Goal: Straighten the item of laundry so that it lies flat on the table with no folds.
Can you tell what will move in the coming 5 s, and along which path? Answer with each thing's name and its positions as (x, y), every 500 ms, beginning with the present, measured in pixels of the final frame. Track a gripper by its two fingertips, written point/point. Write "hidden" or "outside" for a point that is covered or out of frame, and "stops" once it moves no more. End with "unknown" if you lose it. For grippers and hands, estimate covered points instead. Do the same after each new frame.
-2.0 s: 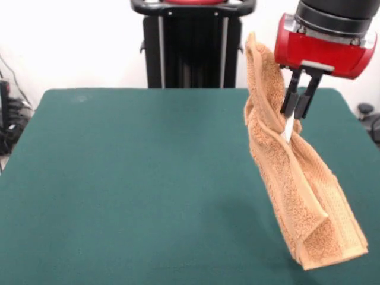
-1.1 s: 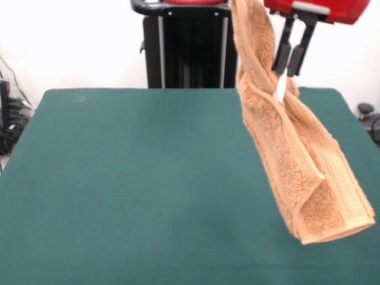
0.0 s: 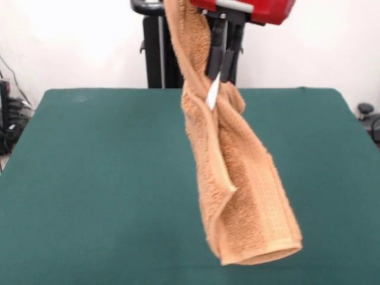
orange towel: (232, 152) (223, 159) (221, 158) (206, 131) (199, 116) (192, 132) (197, 142) (215, 131) (220, 111) (217, 118) (199, 137)
gripper: (220, 80)/(220, 80) (205, 92)/(205, 92) (213, 106)/(213, 106) (201, 86)/(201, 86) (193, 68)/(193, 68) (183, 77)/(183, 77) (187, 79)/(187, 79) (206, 79)/(206, 79) (213, 66)/(213, 66) (214, 69)/(214, 69) (191, 94)/(191, 94)

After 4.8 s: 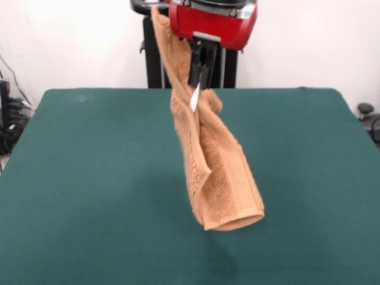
orange towel: (210, 134) (182, 142) (164, 147) (217, 147) (280, 146) (271, 148) (202, 155) (173, 158) (169, 148) (168, 109) (159, 71)
gripper: (201, 87)/(201, 87) (174, 98)/(174, 98) (151, 104)/(151, 104) (187, 102)/(187, 102) (282, 96)/(282, 96) (270, 101)/(270, 101) (194, 109)/(194, 109) (164, 110)/(164, 110) (156, 114)/(156, 114) (169, 64)/(169, 64) (153, 10)/(153, 10)

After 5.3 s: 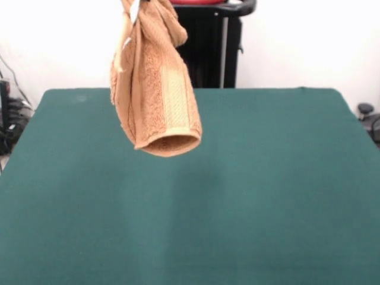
orange towel: (152, 61) (141, 34) (151, 177) (123, 185) (118, 186) stops
gripper: outside outside outside outside outside (103, 47)/(75, 36) (125, 62)/(97, 52) (131, 92)/(103, 84) (153, 121)/(125, 114) (173, 155)/(145, 149) (179, 170)/(151, 164)

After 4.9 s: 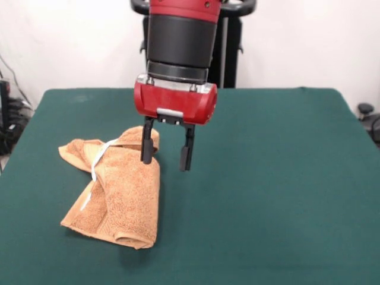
gripper: (181, 169)/(153, 163) (176, 168)/(147, 162) (149, 135)/(123, 129) (123, 117)/(97, 113) (124, 159)/(97, 157) (168, 162)/(143, 162) (181, 162)/(157, 163) (163, 156)/(139, 156) (141, 152)/(117, 150) (129, 161)/(108, 159) (130, 163)/(109, 162)

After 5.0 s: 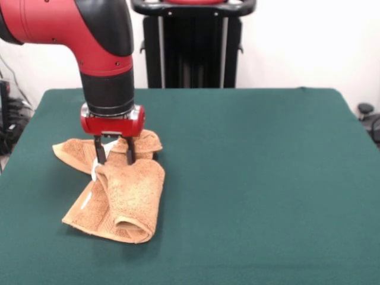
orange towel: (116, 186) (115, 187) (114, 188) (114, 188) (112, 188) (114, 188) (120, 188) (130, 190) (161, 194) (186, 197) (207, 189)
gripper: (130, 163)/(109, 162) (129, 164)/(108, 163) (126, 171)/(106, 170) (126, 172)/(105, 171) (115, 173)/(112, 173) (119, 171)/(116, 170) (125, 167)/(122, 166) (129, 166)/(128, 165) (176, 166)/(175, 166) (202, 158)/(200, 158) (211, 142)/(210, 143)

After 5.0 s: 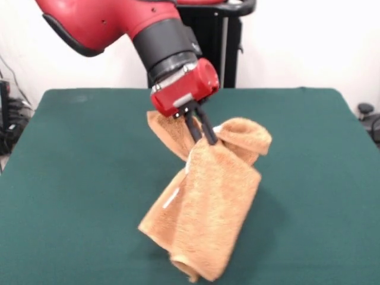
orange towel: (207, 189) (251, 166) (346, 104) (377, 93) (318, 166) (234, 156) (155, 134) (132, 122) (118, 130) (113, 153) (110, 163)
gripper: (213, 140)/(211, 141) (247, 103)/(246, 104) (327, 29)/(326, 31) (377, 8)/(376, 10) (325, 127)/(325, 127) (245, 133)/(245, 133) (158, 97)/(157, 97) (136, 88)/(135, 88) (123, 108)/(122, 108) (124, 142)/(123, 142) (119, 146)/(118, 146)

